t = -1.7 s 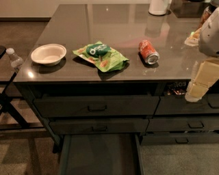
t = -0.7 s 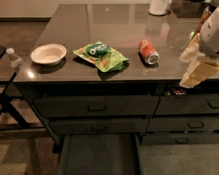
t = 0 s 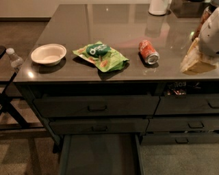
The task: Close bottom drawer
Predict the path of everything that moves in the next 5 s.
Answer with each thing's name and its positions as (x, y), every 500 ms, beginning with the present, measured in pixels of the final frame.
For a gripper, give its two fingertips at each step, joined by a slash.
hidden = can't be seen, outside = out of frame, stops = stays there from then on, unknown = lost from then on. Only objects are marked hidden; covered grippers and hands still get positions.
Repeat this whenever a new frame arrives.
robot gripper: (181, 68)/(182, 72) (181, 68)/(182, 72) (179, 84)/(181, 88) (177, 107)/(179, 111) (175, 126)/(177, 130) (171, 145)/(173, 149) (167, 163)/(169, 167) (168, 168)/(170, 172) (166, 173)/(168, 174) outside outside

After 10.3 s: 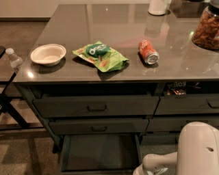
dark gray drawer: (101, 154) (101, 152) (101, 151) (101, 148) (100, 144) (100, 143) (100, 143) (100, 142) (100, 141) (100, 140) (100, 139)
robot gripper: outside (127, 174)/(129, 174) (126, 174)/(128, 174) (125, 169)/(127, 173) (124, 162)/(126, 165) (125, 163)/(127, 166) (126, 159)/(128, 162) (126, 156)/(128, 159) (126, 154)/(128, 158) (126, 152)/(128, 156) (126, 149)/(128, 152)

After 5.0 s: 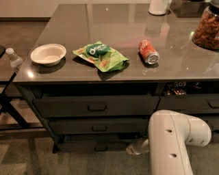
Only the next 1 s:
robot gripper: (126, 149)/(128, 152) (126, 147)/(128, 150) (127, 144)/(129, 148)

